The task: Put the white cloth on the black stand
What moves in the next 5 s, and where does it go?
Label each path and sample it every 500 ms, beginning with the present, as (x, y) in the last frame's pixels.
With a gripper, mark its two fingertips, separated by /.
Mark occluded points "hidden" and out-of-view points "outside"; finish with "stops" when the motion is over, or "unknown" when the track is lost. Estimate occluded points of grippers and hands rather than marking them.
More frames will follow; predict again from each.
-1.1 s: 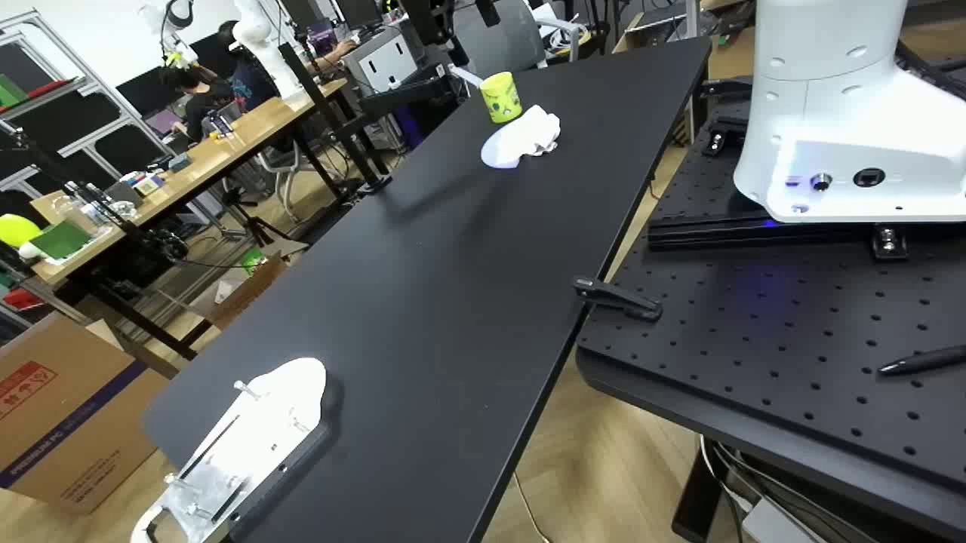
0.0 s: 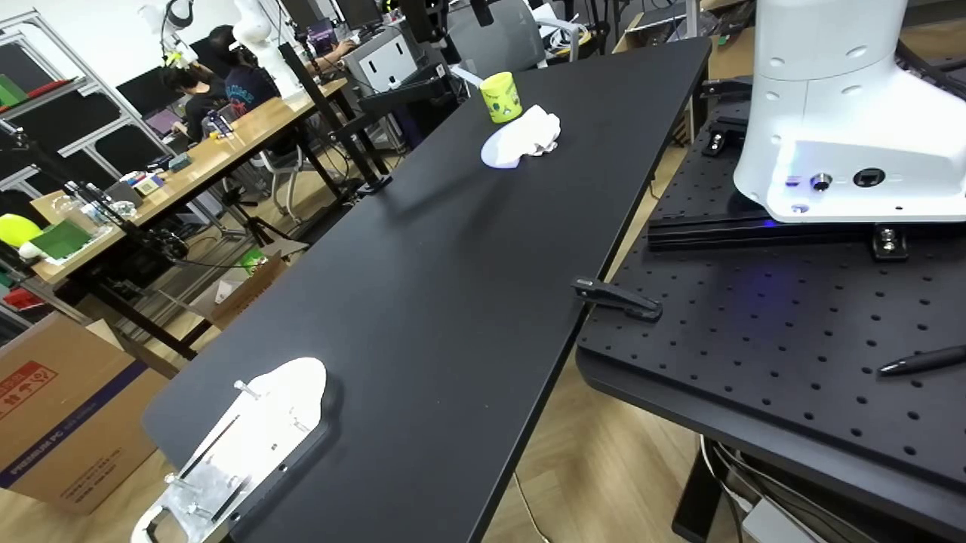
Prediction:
black robot gripper: (454, 59)/(486, 23) (472, 42)/(506, 11) (509, 35)/(507, 15) (515, 46)/(517, 25) (522, 65)/(538, 42) (526, 83)/(551, 59) (527, 100)/(551, 76) (531, 115)/(554, 91) (533, 122)/(551, 109) (536, 119)/(542, 114) (534, 110)/(540, 107)

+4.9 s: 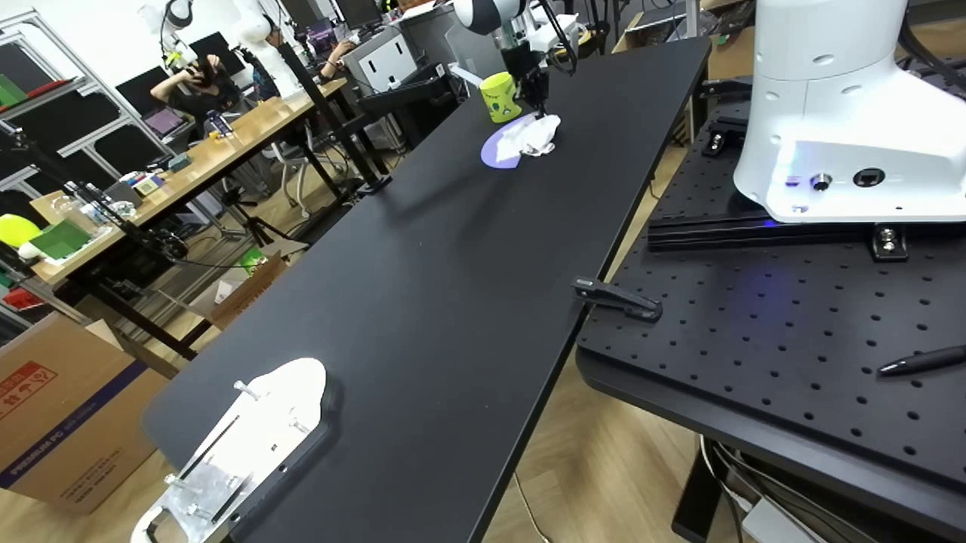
white cloth: (528, 136) (527, 117) (503, 62) (463, 55) (423, 47) (412, 77) (412, 90) (423, 88) (436, 83) (431, 82) (427, 82)
black robot gripper: (537, 118)/(543, 115) (525, 88)/(531, 85) (495, 24)/(501, 21) (454, 17)/(460, 14) (413, 11)/(419, 8) (397, 53)/(403, 50) (397, 77)/(403, 74) (416, 74)/(422, 71) (437, 65)/(443, 62) (429, 64)/(435, 61) (421, 62)/(427, 59)

